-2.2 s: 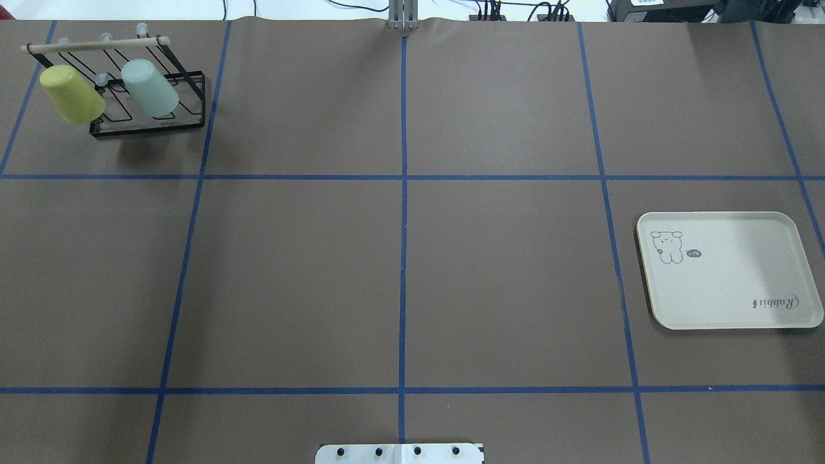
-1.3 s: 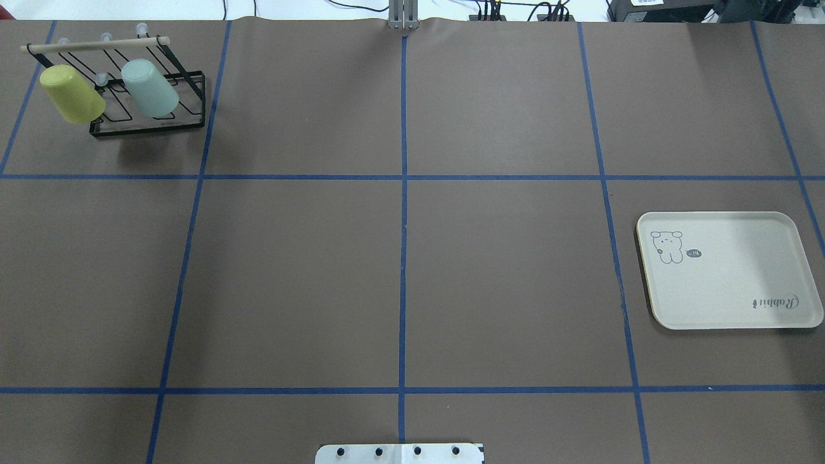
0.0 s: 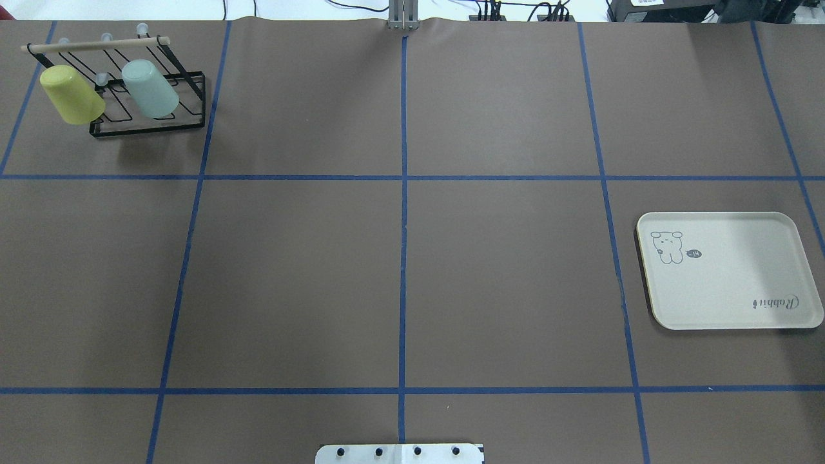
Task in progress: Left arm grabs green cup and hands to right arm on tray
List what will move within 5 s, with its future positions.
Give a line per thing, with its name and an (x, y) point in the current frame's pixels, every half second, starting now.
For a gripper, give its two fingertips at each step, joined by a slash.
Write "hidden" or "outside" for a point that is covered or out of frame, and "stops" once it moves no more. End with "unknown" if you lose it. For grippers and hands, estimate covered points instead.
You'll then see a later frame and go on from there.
pale green cup: (149, 88) (149, 88) (149, 88) (149, 88) (149, 88) (149, 88) (149, 88) (149, 88) (149, 88) (150, 84) (143, 68)
robot's left gripper: outside (11, 75)/(58, 88) (53, 75)/(95, 88) (99, 77)/(144, 84) (121, 65)/(167, 70) (130, 70)/(177, 77) (129, 75)/(175, 84) (128, 77)/(173, 86) (132, 79)/(170, 87) (135, 78)/(168, 84) (130, 62)/(163, 68)

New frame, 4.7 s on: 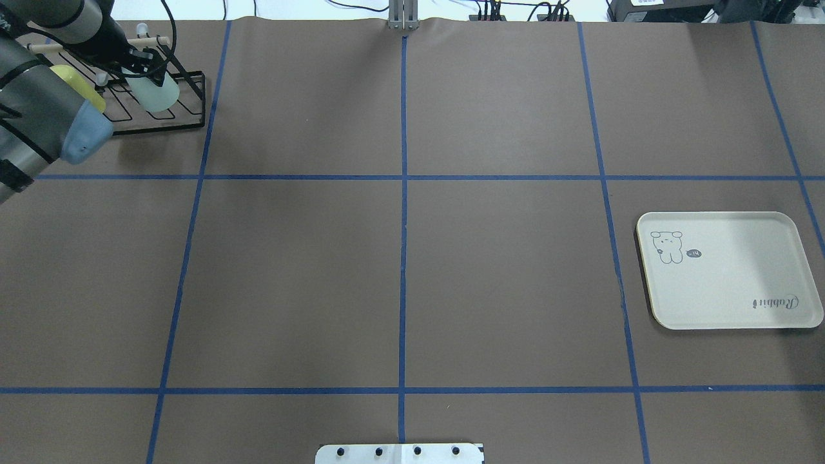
pale green cup: (151, 81) (137, 59) (108, 51) (127, 50) (157, 49) (186, 49) (248, 81) (287, 98) (324, 127) (349, 141) (373, 138)
robot's left gripper: (134, 73)/(167, 80) (117, 49)/(150, 54) (81, 41)/(117, 43) (75, 46)/(111, 46) (116, 50)/(149, 41) (168, 56)/(193, 31) (233, 93)/(252, 60) (269, 110)/(287, 75) (304, 141)/(322, 104) (327, 158)/(344, 116) (349, 157)/(368, 109)
robot's right gripper: outside outside outside outside outside (787, 161)/(822, 174) (726, 140)/(754, 159) (690, 111)/(714, 135) (639, 91)/(656, 122) (610, 86)/(609, 127) (572, 89)/(562, 140)

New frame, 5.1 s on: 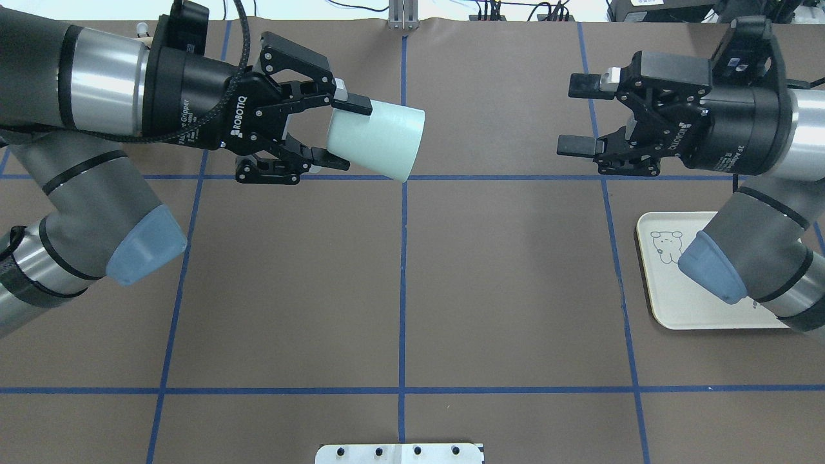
pale green cup: (376, 138) (381, 144) (387, 149) (397, 155) (406, 161) (407, 161) (410, 164) (410, 163) (411, 161) (419, 145) (444, 122)
robot's left gripper: (349, 158)/(368, 109) (350, 159)/(368, 109) (359, 171)/(379, 122) (369, 181)/(389, 130) (375, 181)/(395, 129) (376, 181)/(397, 128) (377, 185)/(399, 133) (378, 186)/(399, 134) (377, 186)/(399, 134) (361, 188)/(391, 126) (352, 189)/(383, 134)
robot's right gripper: (567, 89)/(557, 142) (544, 103)/(525, 159) (518, 94)/(495, 155) (511, 90)/(487, 152) (496, 96)/(474, 158) (471, 91)/(454, 156) (459, 80)/(445, 147) (435, 95)/(430, 137) (428, 110)/(425, 138) (435, 124)/(435, 126) (457, 103)/(457, 105)

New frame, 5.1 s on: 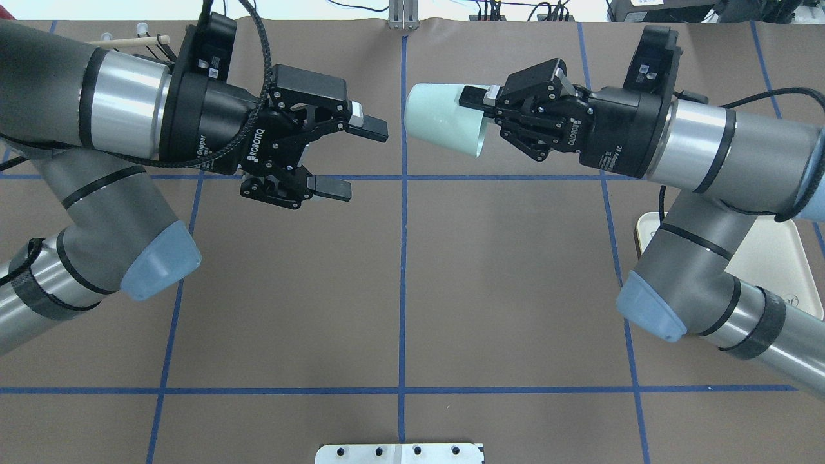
pale green cup: (447, 119) (517, 121) (587, 123) (661, 161) (735, 206) (758, 229) (756, 247) (755, 255) stops
robot's left gripper: (352, 188)/(383, 134) (331, 166)/(364, 119) (278, 147)/(319, 123) (170, 141)/(212, 138) (18, 149)/(59, 167) outside outside outside outside outside outside
robot's right gripper: (461, 99)/(461, 100) (509, 80)/(510, 82) (575, 97)/(576, 98) (666, 153)/(668, 153) (727, 201)/(730, 200) (736, 228)/(738, 227) (739, 251)/(740, 251) (723, 259)/(749, 256) (763, 235)/(815, 227) outside outside

